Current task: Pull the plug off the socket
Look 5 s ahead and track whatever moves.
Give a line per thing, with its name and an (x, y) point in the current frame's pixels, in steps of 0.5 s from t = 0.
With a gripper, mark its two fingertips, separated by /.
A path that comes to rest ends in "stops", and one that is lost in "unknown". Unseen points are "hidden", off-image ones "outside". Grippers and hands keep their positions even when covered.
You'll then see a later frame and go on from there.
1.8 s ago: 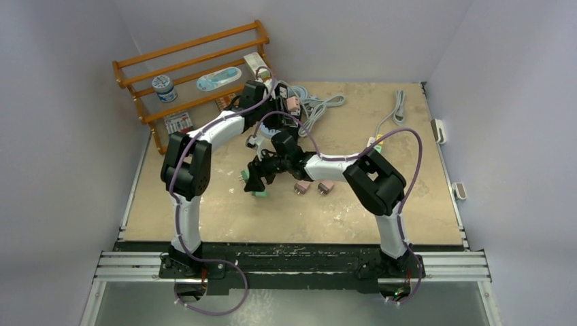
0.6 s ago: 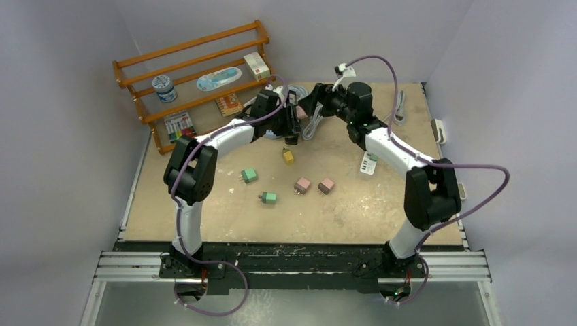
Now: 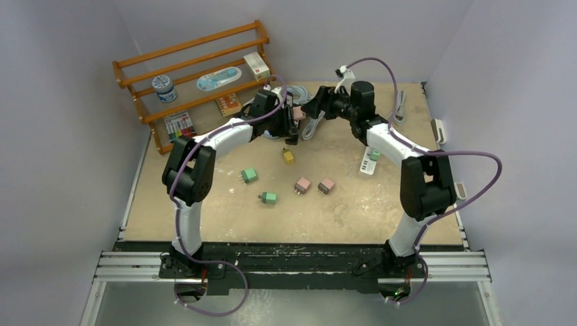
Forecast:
pink plug: (298, 113) (298, 112) (310, 120) (322, 128) (333, 143) (323, 158) (321, 175) stops
black power strip: (290, 115) (290, 111) (292, 107) (295, 103) (296, 101) (278, 110) (273, 112) stops
robot's left gripper: (291, 133)/(298, 132) (291, 130)/(298, 129) (296, 126)/(302, 125) (291, 123)/(298, 122) (296, 120)/(306, 119) (262, 121)/(280, 119) (242, 121)/(263, 115) (239, 95)/(258, 80) (229, 69)/(247, 49) (232, 70)/(249, 51) (234, 69)/(252, 49)
robot's right gripper: (303, 107)/(317, 106) (295, 110)/(304, 109) (299, 106)/(303, 107) (321, 88)/(325, 89) (328, 140)/(332, 141) (318, 156)/(322, 156) (312, 164)/(323, 163) (335, 119)/(356, 122) (375, 132)/(397, 141) (382, 133)/(404, 142) (374, 132)/(392, 140)

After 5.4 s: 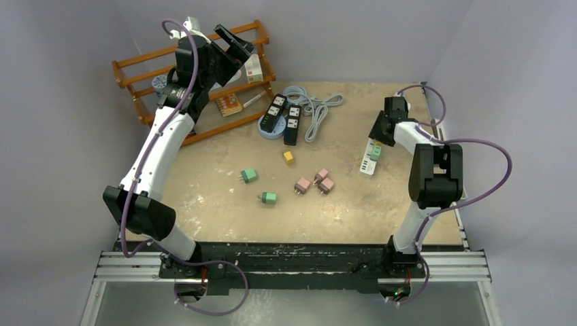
white power strip: (371, 156) (368, 155) (358, 137) (347, 118) (339, 104) (331, 98) (317, 91) (306, 87) (302, 91) (307, 92) (316, 91)
yellow plug: (380, 140) (378, 141) (368, 124) (357, 105) (349, 91) (347, 89) (335, 112) (312, 152) (311, 154) stops
green plug: (375, 153) (373, 152) (365, 135) (356, 117) (349, 104) (341, 101) (325, 93) (314, 88) (309, 93) (307, 95) hidden
robot's left gripper: (237, 65)/(254, 45) (238, 64)/(254, 44) (242, 63)/(260, 47) (293, 104)/(314, 101) (321, 114)/(340, 115) (337, 122)/(341, 123) (318, 112)/(323, 111) (306, 105)/(311, 104) (300, 111)/(305, 111) (298, 112)/(304, 113) (307, 113)/(313, 114)
robot's right gripper: (374, 138)/(384, 141) (375, 137)/(381, 139) (371, 112)/(377, 114) (349, 84)/(355, 86) (348, 82)/(353, 84) (344, 79)/(349, 82) (349, 89)/(354, 90) (304, 147)/(308, 146) (298, 146)/(311, 144) (328, 85)/(341, 87) (314, 101)/(322, 103)

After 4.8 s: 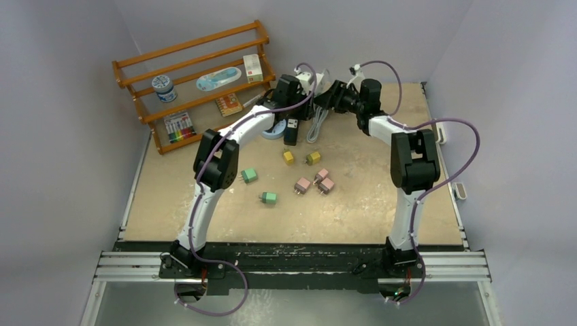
white power strip: (318, 91) (311, 93) (301, 102) (292, 112) stops
green plug: hidden (319, 95) (325, 98) (331, 103) (307, 130) (282, 157) (268, 177) (269, 186) stops
robot's left gripper: (307, 113)/(314, 115) (304, 112)/(310, 113) (297, 109)/(303, 110) (284, 105)/(301, 110) (243, 66)/(267, 67) (219, 104)/(243, 101) (206, 129)/(230, 125) (202, 128)/(227, 123) (198, 112)/(226, 108) (213, 95)/(241, 93) (206, 100)/(235, 97)
robot's right gripper: (315, 100)/(324, 102) (315, 99)/(318, 100) (335, 90)/(337, 91) (327, 105)/(330, 106) (277, 143)/(280, 141) (270, 181)/(273, 178) (263, 180)/(267, 176) (258, 185)/(270, 173) (255, 153)/(268, 138) (322, 101)/(349, 99) (375, 109)/(400, 117)

